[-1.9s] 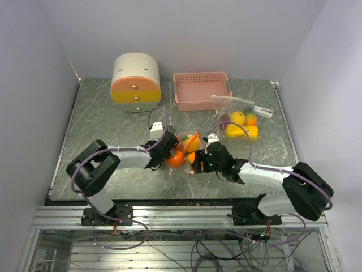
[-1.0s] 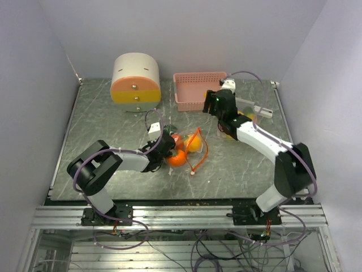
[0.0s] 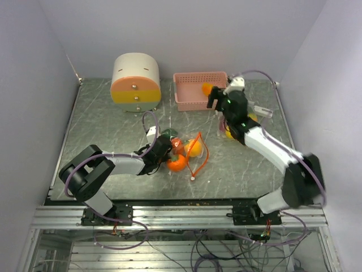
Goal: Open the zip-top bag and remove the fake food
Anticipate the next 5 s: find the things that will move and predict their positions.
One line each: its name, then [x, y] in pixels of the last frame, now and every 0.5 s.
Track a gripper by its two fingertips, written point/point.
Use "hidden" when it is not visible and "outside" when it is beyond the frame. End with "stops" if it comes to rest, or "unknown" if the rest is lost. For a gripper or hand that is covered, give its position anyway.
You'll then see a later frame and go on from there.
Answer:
clear zip-top bag with orange zipper: [186, 152] [186, 153] [185, 153] [183, 152] [182, 151] [182, 151] [183, 151] [183, 152] [181, 154] stops
orange-yellow fake mango: [208, 89] [215, 88] [215, 89] [215, 90] [215, 90] [215, 90] [215, 90] [215, 90] [215, 90] hidden [215, 90]
round yellow fake citrus with leaf: [193, 148] [195, 148] [194, 148] [193, 146] [192, 145] [194, 140] [202, 130] [210, 118] [210, 94] [203, 95] [202, 97]
robot's right gripper: [209, 96]/[226, 96] [206, 143]/[217, 142] [196, 158]/[202, 157] [188, 143]/[201, 141] [186, 147]/[200, 144] [188, 146]/[200, 144] [199, 140]/[212, 138] [207, 120]/[221, 121] [204, 88]/[216, 90] [196, 93]/[211, 95] [207, 105]/[217, 106]

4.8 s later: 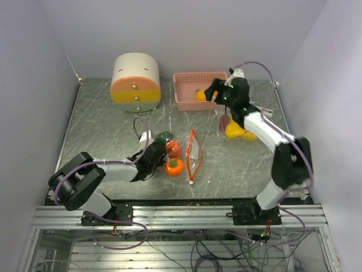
orange fake persimmon with green stem: [174, 167] [172, 168] [172, 168] [174, 169] [173, 170] [173, 170] [183, 162] [202, 149] [209, 111] [198, 91] [192, 88]
robot's right gripper: [205, 92]/[218, 94] [200, 138]/[209, 136] [193, 160]/[197, 159] [186, 163]/[191, 162] [174, 169]/[185, 166] [170, 170]/[178, 168] [181, 161]/[190, 159] [202, 149]/[213, 148] [209, 113]/[219, 113] [197, 85]/[207, 85] [189, 90]/[198, 89]

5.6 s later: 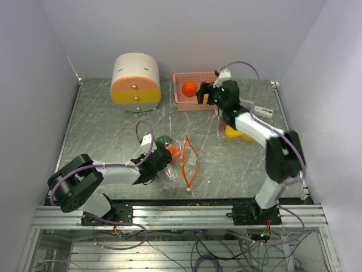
clear zip-top bag with orange zipper: [178, 160] [180, 161] [183, 162] [183, 160] [182, 158] [182, 157] [182, 158] [182, 159] [180, 160] [177, 159] [185, 160]
orange fake persimmon with green stem: [189, 89] [195, 88] [199, 88] stops
ribbed red-orange fake pumpkin: [173, 153] [175, 153] [178, 154] [177, 154] [175, 155] [175, 154] [176, 154] [179, 155] [178, 155] [176, 155] [184, 153]
dark green fake avocado: [163, 143] [166, 143] [170, 144] [169, 145] [167, 147] [166, 148] [166, 147] [168, 147] [167, 147] [166, 147] [175, 145]
robot's left gripper: [160, 160]/[160, 160] [162, 161]/[162, 161] [168, 160]/[168, 160] [170, 163]/[170, 163] [167, 166]/[167, 166] [167, 166]/[167, 166] [163, 165]/[163, 165] [162, 161]/[162, 161] [159, 163]/[159, 163] [158, 164]/[158, 164] [162, 160]/[162, 160]
robot's right gripper: [196, 93]/[212, 91] [206, 138]/[219, 136] [196, 163]/[200, 162] [189, 163]/[194, 162] [177, 157]/[188, 153] [169, 160]/[180, 154] [174, 158]/[180, 155] [183, 161]/[193, 155] [182, 166]/[193, 161] [171, 160]/[181, 153] [178, 157]/[186, 152]

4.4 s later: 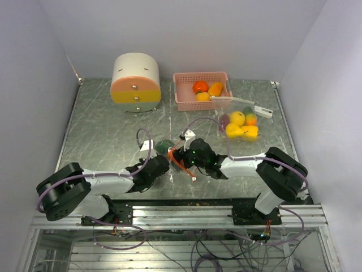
clear zip-top bag with orange zipper: [176, 159] [184, 160] [191, 160] [183, 162] [177, 161] [173, 161] [174, 162] [173, 162] [171, 162] [169, 160] [167, 159]
ribbed red-orange fake pumpkin: [175, 155] [183, 153] [188, 151] [180, 154] [173, 154] [171, 154] [169, 153] [166, 157] [162, 162] [161, 160] [159, 158]
dark green fake avocado: [165, 147] [174, 146] [181, 144] [170, 146] [165, 146] [163, 146] [162, 146] [162, 147] [162, 150] [159, 148] [157, 147]
robot's left gripper: [158, 164]/[158, 164] [160, 162]/[160, 162] [171, 157]/[171, 157] [156, 160]/[156, 160] [153, 161]/[153, 161] [153, 162]/[153, 162] [153, 162]/[153, 162] [151, 155]/[151, 155] [148, 155]/[148, 155] [148, 159]/[148, 159] [148, 159]/[148, 159]
robot's right gripper: [171, 162]/[183, 155] [177, 157]/[184, 153] [189, 157]/[198, 153] [188, 167]/[199, 160] [181, 166]/[191, 159] [171, 164]/[180, 156] [176, 159]/[177, 159] [182, 160]/[186, 157] [179, 162]/[184, 158] [170, 167]/[177, 161] [161, 168]/[170, 159]

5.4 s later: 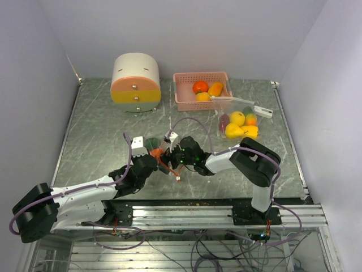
clear zip-top bag with orange zipper: [162, 158] [163, 159] [170, 161] [174, 161] [177, 160] [177, 160] [176, 161] [173, 163] [170, 161] [170, 157] [172, 157]
ribbed red-orange fake pumpkin: [157, 155] [155, 155] [162, 160] [166, 160] [170, 161] [170, 161] [168, 163] [163, 167] [161, 168] [161, 164] [163, 165]
dark green fake avocado: [152, 144] [152, 143] [162, 148] [167, 148] [171, 149] [172, 150] [172, 150] [171, 151] [169, 151] [169, 152] [173, 158]
robot's left gripper: [150, 156]/[150, 156] [150, 157]/[150, 157] [142, 158]/[147, 156] [136, 154]/[151, 148] [150, 141]/[163, 137] [160, 149]/[168, 147] [163, 149]/[163, 149] [161, 155]/[161, 155] [158, 152]/[158, 152] [156, 147]/[156, 147] [152, 142]/[152, 142]
robot's right gripper: [155, 167]/[163, 157] [160, 160]/[161, 160] [171, 157]/[171, 156] [177, 159]/[179, 157] [180, 159]/[181, 158] [180, 159]/[181, 158] [178, 163]/[182, 160] [171, 170]/[176, 164] [168, 171]/[176, 161] [173, 166]/[182, 159] [184, 163]/[194, 159]

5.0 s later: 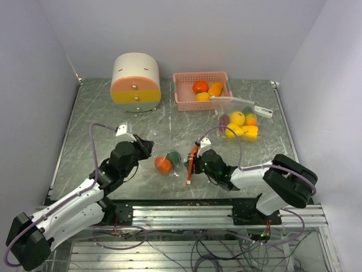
ribbed red-orange fake pumpkin: [163, 165] [171, 176] [159, 169] [163, 171] [163, 171] [162, 170] stops
dark green fake avocado: [173, 158] [175, 161] [177, 164] [180, 161] [188, 156] [194, 152] hidden hidden hidden hidden hidden
robot's left gripper: [152, 142]/[152, 142] [153, 149]/[153, 149] [155, 151]/[155, 151] [156, 152]/[156, 152] [153, 154]/[153, 154] [150, 155]/[150, 155] [150, 154]/[150, 154] [150, 156]/[150, 156] [150, 158]/[150, 158] [150, 156]/[150, 156] [150, 155]/[150, 155]
robot's right gripper: [184, 163]/[194, 159] [177, 168]/[186, 161] [174, 166]/[185, 157] [171, 161]/[181, 154] [179, 159]/[189, 153] [190, 143]/[202, 140] [211, 104]/[224, 105] [213, 76]/[226, 76] [213, 78]/[224, 78] [211, 81]/[228, 81] [204, 88]/[220, 87]

